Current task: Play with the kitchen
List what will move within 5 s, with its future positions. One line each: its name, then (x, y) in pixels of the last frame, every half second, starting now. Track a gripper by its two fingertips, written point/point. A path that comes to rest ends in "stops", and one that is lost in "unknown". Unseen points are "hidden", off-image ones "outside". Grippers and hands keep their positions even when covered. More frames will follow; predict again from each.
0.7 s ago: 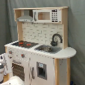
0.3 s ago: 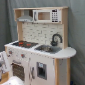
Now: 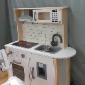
gripper: (10, 55)/(12, 62) (9, 51)/(11, 59) (7, 48)/(10, 55) (7, 43)/(10, 50) (7, 39)/(11, 46) (8, 35)/(12, 42) (9, 31)/(13, 37) (8, 26)/(12, 31) (8, 20)/(11, 26) (8, 16)/(12, 22) (12, 14)/(15, 20)

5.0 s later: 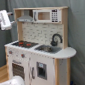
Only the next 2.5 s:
gripper: (12, 14)/(15, 20) (19, 12)/(21, 19) (24, 12)/(26, 20) (28, 13)/(30, 21) (32, 12)/(33, 20) (37, 14)/(38, 21)

